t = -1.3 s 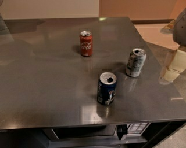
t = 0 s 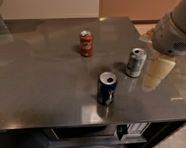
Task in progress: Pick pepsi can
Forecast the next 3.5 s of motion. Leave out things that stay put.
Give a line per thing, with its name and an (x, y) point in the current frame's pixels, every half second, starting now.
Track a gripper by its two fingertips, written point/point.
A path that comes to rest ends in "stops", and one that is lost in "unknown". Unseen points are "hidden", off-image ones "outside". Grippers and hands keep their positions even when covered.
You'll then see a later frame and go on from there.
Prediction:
blue Pepsi can: (107, 89) (107, 89) (107, 89) (107, 89) (107, 88) (108, 85) (109, 73) (110, 62)
robot gripper: (139, 39)/(146, 89) (122, 48)/(130, 96) (110, 56)/(120, 104) (102, 66)/(113, 108) (101, 72)/(109, 101) (102, 73)/(107, 93) (103, 58)/(109, 81) (104, 44)/(110, 71)

